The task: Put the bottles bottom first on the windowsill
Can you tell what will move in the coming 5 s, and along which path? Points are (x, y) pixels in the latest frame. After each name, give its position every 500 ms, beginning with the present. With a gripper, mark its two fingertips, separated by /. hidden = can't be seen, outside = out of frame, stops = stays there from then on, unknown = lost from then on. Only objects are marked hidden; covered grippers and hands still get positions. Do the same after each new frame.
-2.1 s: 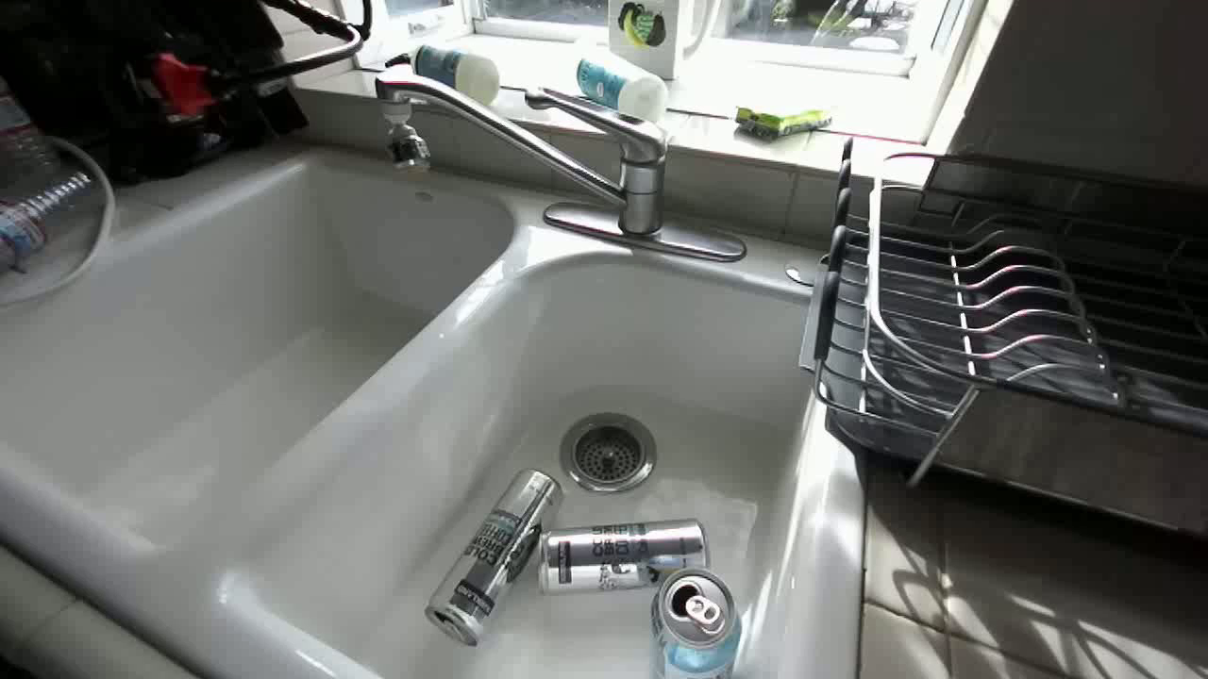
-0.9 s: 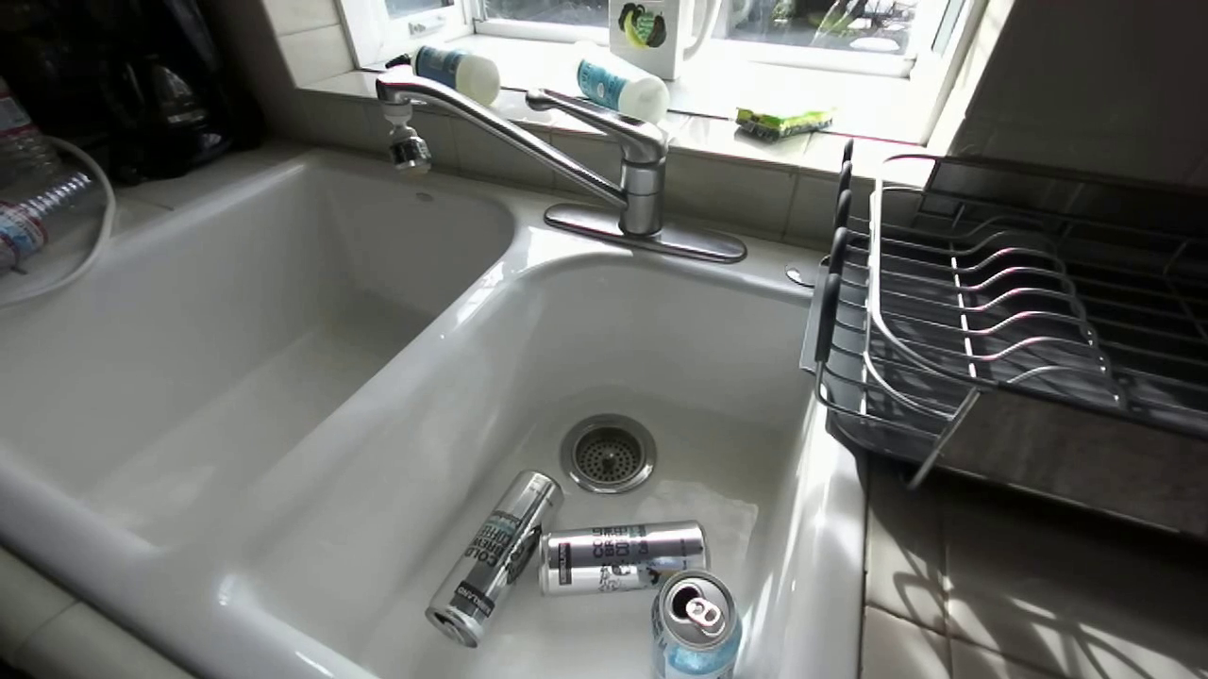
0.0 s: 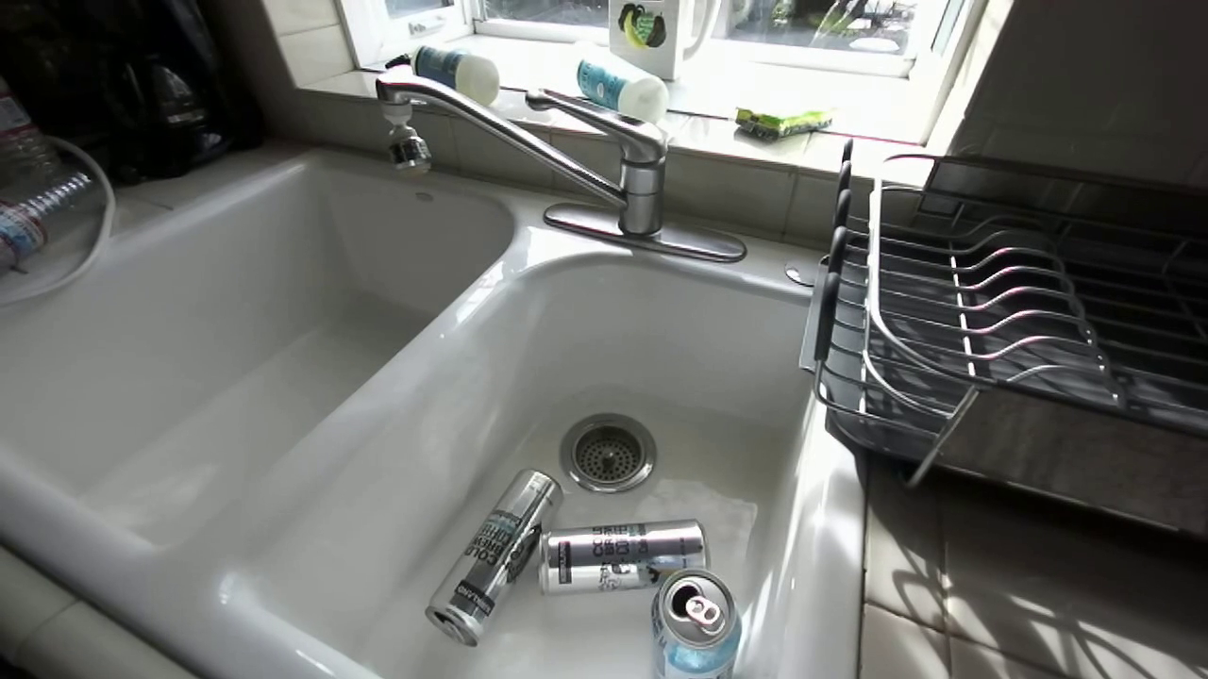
gripper: outside outside outside/(328, 9) (460, 8)/(394, 35) (472, 28)/(411, 56) (472, 23)/(419, 56) (464, 23)/(408, 53) (459, 18)/(401, 45) (461, 17)/(403, 45) (499, 83)/(449, 114) (496, 76)/(447, 108)

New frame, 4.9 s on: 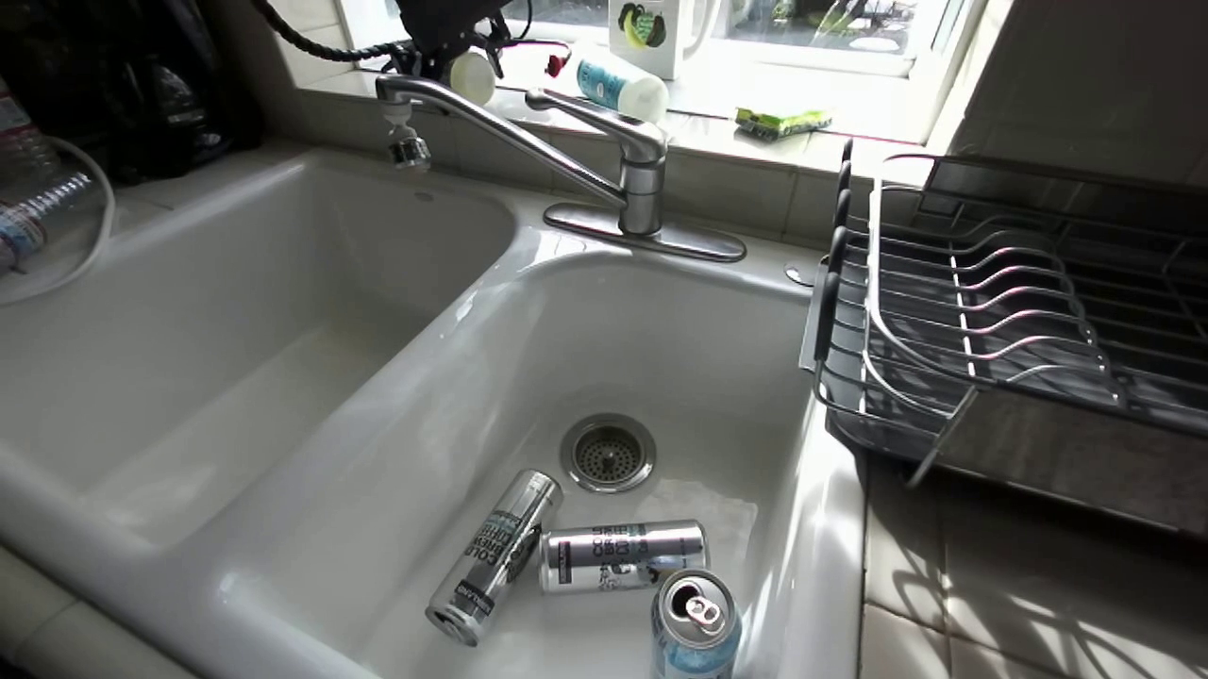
soap bottle with light blue label: (451, 72) (451, 72) (449, 70) (448, 70) (448, 66) (449, 55) (440, 51) (432, 40) (436, 38) (438, 41) hidden
gripper: (496, 77)/(447, 109) (496, 76)/(447, 108) (483, 63)/(434, 96) (465, 58)/(418, 93) (456, 63)/(418, 92) (462, 54)/(427, 76) (446, 24)/(407, 46) outside/(386, 9) (459, 25)/(413, 33) (456, 27)/(409, 31) (422, 1)/outside

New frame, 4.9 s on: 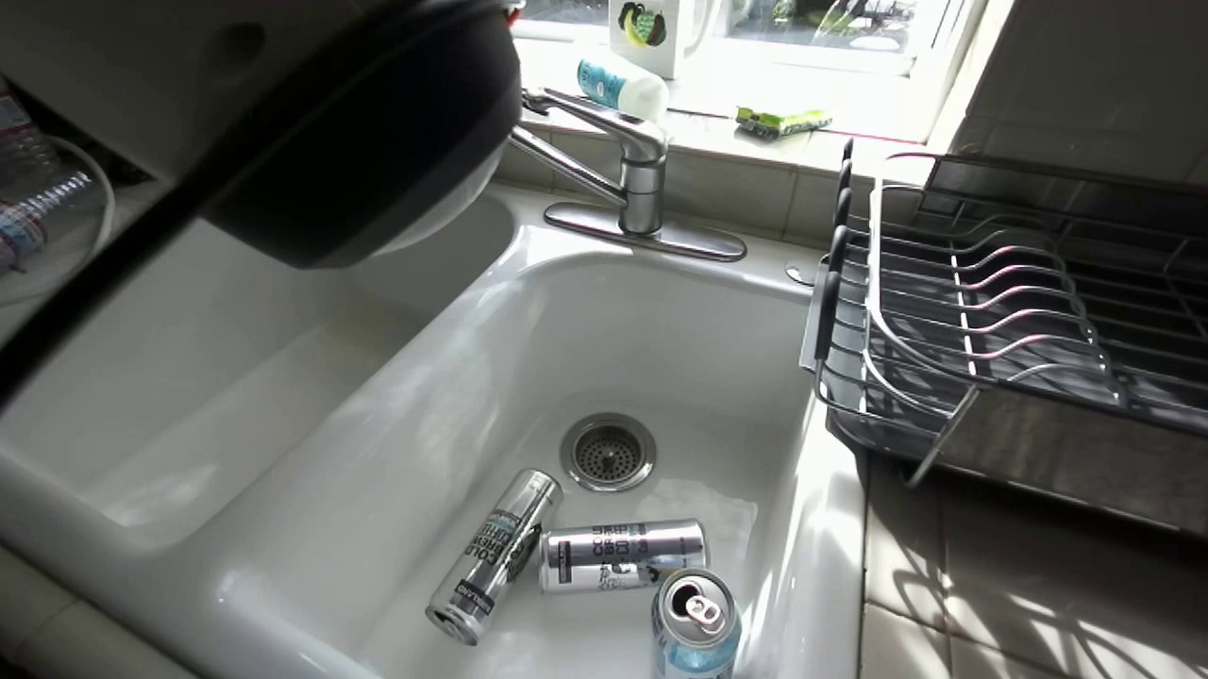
gripper: (427, 4)/(377, 3) (416, 7)/outside (435, 25)/(388, 15) (454, 21)/(409, 14) (459, 20)/(414, 13) (469, 38)/(422, 31) (471, 40)/(419, 34) (466, 33)/(407, 27) (463, 36)/(403, 31) (458, 23)/(396, 21) (437, 1)/(370, 2)

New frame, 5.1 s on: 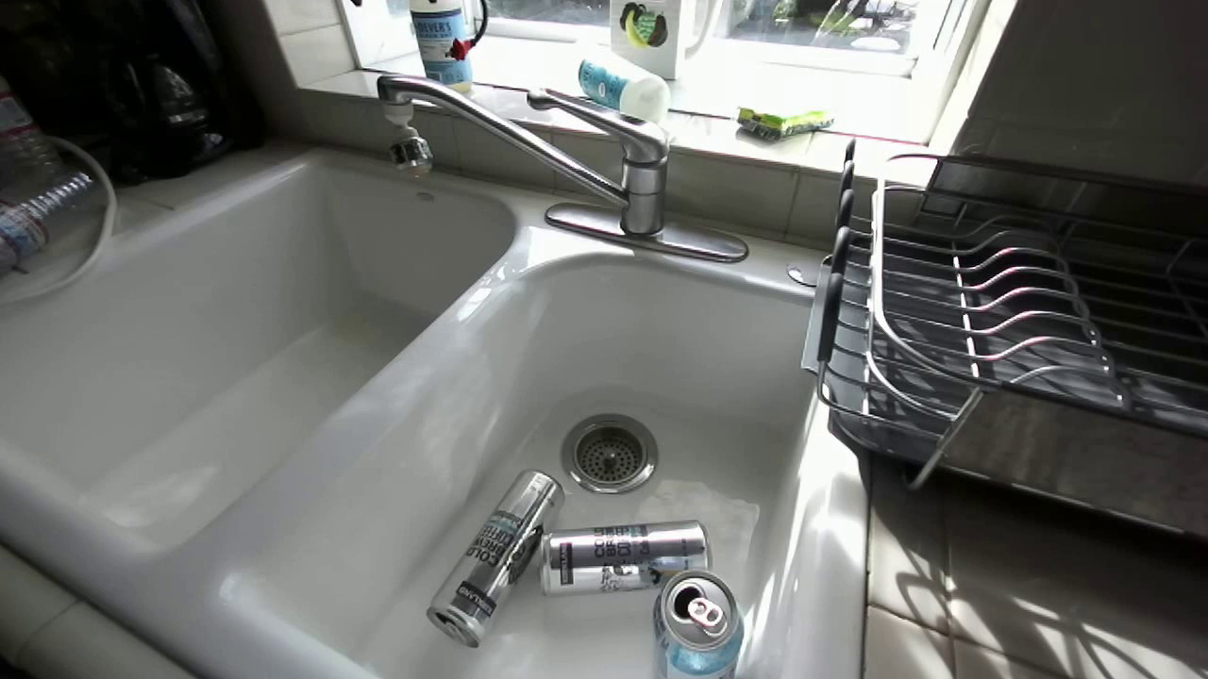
gripper: outside outside outside outside outside outside/(498, 1) outside/(545, 18) (635, 25)/(581, 66) (628, 26)/(574, 66) (608, 27)/(556, 64) (615, 41)/(566, 75)

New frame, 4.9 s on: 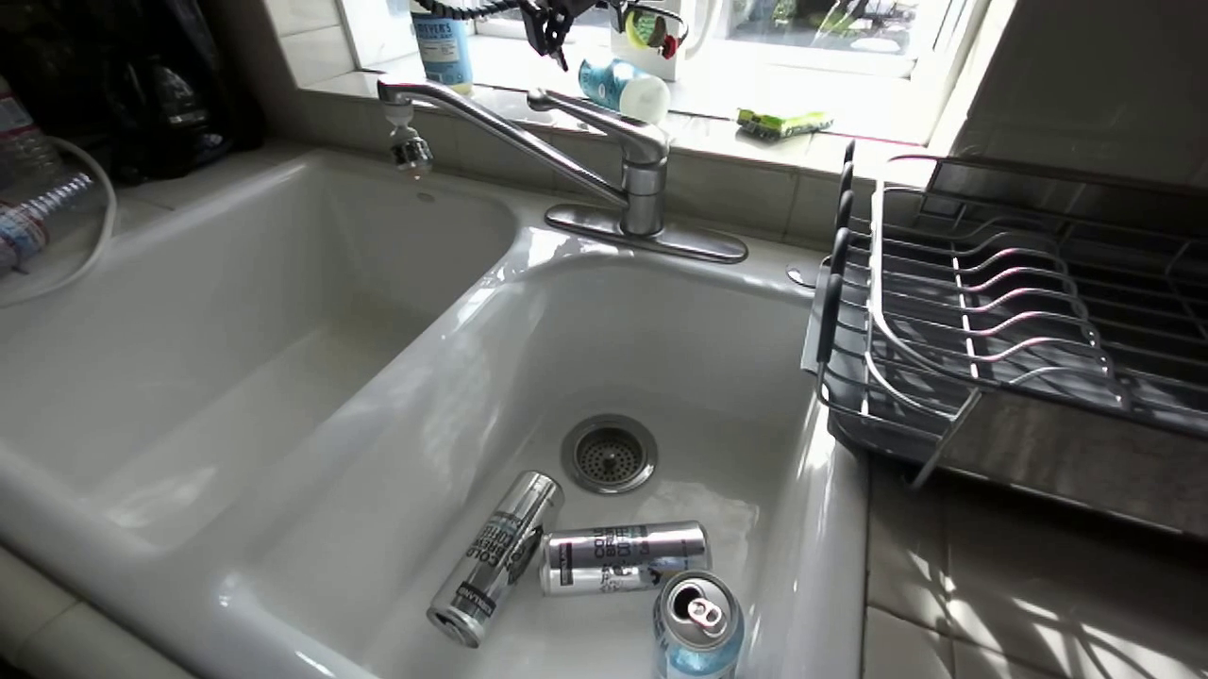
soap bottle with teal label: (621, 85) (624, 75) (627, 66) (612, 37) (590, 20) (578, 24) (571, 27) (564, 31) (559, 35) (555, 39) (545, 46)
gripper: (614, 35)/(564, 70) (617, 61)/(574, 86) (619, 62)/(584, 81) outside/(566, 13) outside outside outside outside outside outside outside

